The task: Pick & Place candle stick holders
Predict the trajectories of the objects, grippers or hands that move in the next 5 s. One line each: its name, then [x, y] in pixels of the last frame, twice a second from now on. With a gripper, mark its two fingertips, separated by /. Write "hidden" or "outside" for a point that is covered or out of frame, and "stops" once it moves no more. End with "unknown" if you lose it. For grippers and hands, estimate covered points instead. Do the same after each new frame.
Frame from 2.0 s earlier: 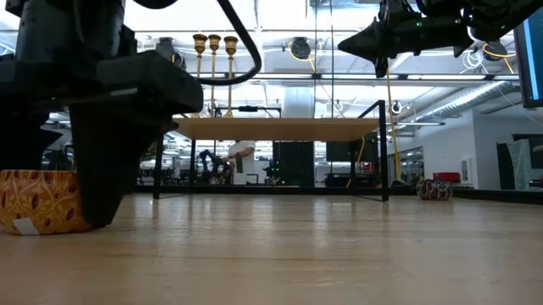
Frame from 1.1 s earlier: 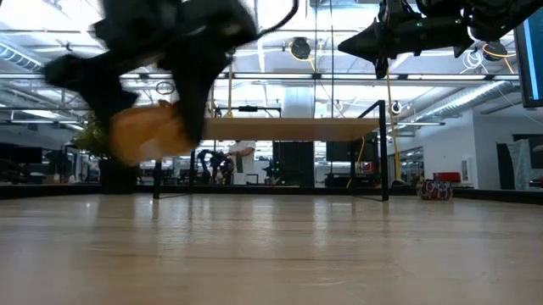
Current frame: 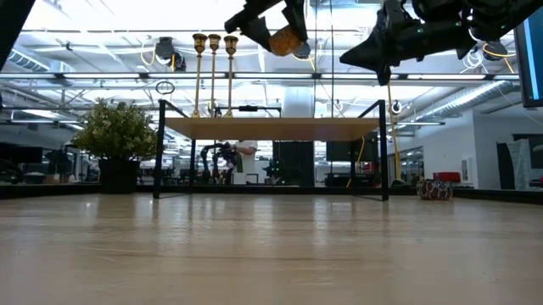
orange patterned candle holder: [285, 42] [294, 45] [301, 41] [308, 36] [312, 30] [319, 20] [321, 17] [323, 18] [323, 18] [324, 19] [325, 26]
robot's left gripper: [279, 54]/[303, 44] [288, 55]/[312, 45] [295, 51]/[319, 40] [301, 52]/[326, 34] [307, 46]/[332, 23] [315, 37]/[340, 10] [312, 38]/[339, 11] [316, 39]/[342, 11] [316, 39]/[342, 11] [314, 41]/[345, 9] [312, 44]/[344, 10]
robot's right gripper: [340, 59]/[340, 59] [342, 66]/[342, 66] [341, 64]/[341, 64] [336, 56]/[336, 55] [335, 46]/[338, 40] [328, 31]/[334, 26] [317, 26]/[323, 20] [317, 23]/[321, 16] [317, 23]/[321, 17] [317, 23]/[321, 17] [319, 32]/[323, 26]

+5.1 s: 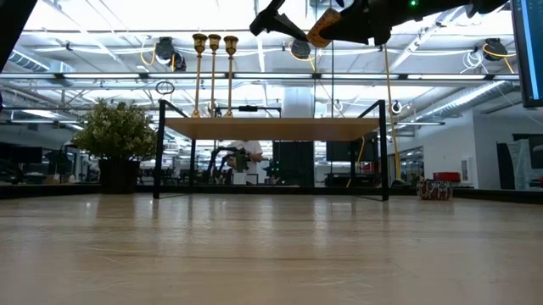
orange patterned candle holder: [325, 28] [323, 47] [305, 76] [296, 89] [294, 102] [295, 111] [298, 117] stops
robot's left gripper: [310, 41]/[342, 7] [303, 19]/outside outside outside outside outside outside outside outside outside [233, 2]/outside
robot's right gripper: [319, 34]/[323, 28] [316, 48]/[325, 51] [296, 77]/[310, 83] [283, 88]/[300, 93] [284, 100]/[301, 105] [284, 111]/[302, 114] [285, 113]/[303, 116] [285, 114]/[304, 115] [286, 92]/[304, 94] [337, 51]/[350, 53] [416, 66]/[422, 76]

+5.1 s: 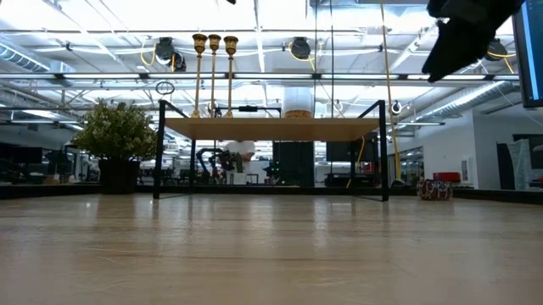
dark multicolored candle holder: [435, 190] [435, 190] [435, 190] [435, 190] [435, 190] [435, 190] [436, 190] [440, 190] [440, 189] [437, 179] [430, 151]
robot's left gripper: [234, 4]/outside [233, 5]/outside [209, 33]/[245, 5] [202, 74]/[231, 34] [199, 84]/[227, 44] [198, 85]/[227, 44] [200, 88]/[228, 48] stops
robot's right gripper: [421, 75]/[430, 82] [412, 113]/[431, 115] [412, 138]/[435, 137] [415, 150]/[440, 150] [417, 164]/[445, 163] [414, 176]/[443, 175] [412, 184]/[442, 184] [418, 195]/[448, 195] [420, 196]/[448, 196] [414, 184]/[443, 187] [411, 152]/[438, 159]

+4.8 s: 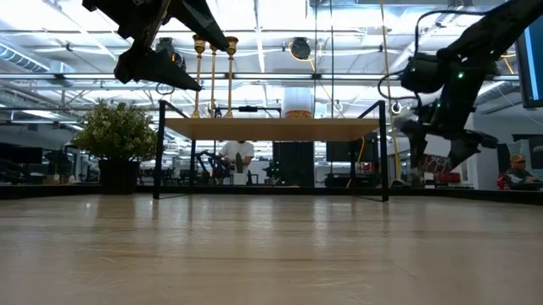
dark multicolored candle holder: [434, 164] [423, 131] [400, 95] [368, 72] [342, 83] [339, 94] [340, 105] [340, 111] [338, 115] stops
robot's right gripper: [413, 166]/[441, 172] [404, 128]/[428, 139] [386, 85]/[404, 99] [348, 63]/[364, 79] [326, 80]/[341, 91] [325, 100]/[337, 107] [329, 108]/[338, 114] [326, 113]/[335, 117] [326, 113]/[334, 117] [320, 110]/[330, 114] [337, 66]/[346, 77]

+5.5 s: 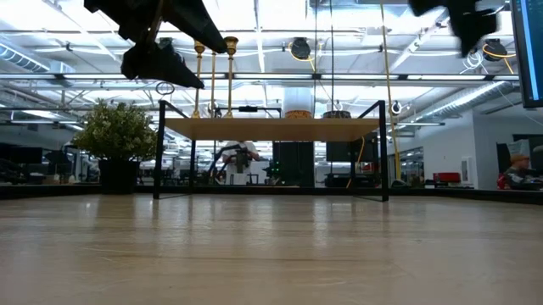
robot's left gripper: [204, 87]/[227, 53] [204, 86]/[226, 53] [211, 80]/[232, 39] [212, 78]/[233, 35] [211, 79]/[230, 31] [212, 78]/[230, 31] [212, 78]/[229, 32] [213, 77]/[229, 31] [214, 75]/[232, 26] stops
robot's right gripper: [450, 29]/[463, 56] outside outside outside outside outside outside outside outside outside outside

